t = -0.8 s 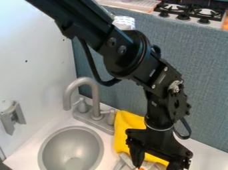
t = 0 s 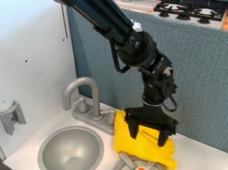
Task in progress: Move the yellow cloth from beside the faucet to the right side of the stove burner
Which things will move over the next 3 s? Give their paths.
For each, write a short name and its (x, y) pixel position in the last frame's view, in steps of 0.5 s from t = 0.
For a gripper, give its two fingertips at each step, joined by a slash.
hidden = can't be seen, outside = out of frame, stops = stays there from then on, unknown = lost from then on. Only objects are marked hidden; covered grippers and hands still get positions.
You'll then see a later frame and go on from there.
yellow cloth: (143, 140) (145, 139) (147, 138) (149, 137) (173, 150) (198, 162) (198, 162)
black robot gripper: (134, 138)/(161, 146) (135, 139)/(161, 145) (137, 140)/(161, 143) (138, 140)/(162, 142) (166, 155)/(191, 156) (194, 166)/(220, 169) (193, 157)/(217, 168)

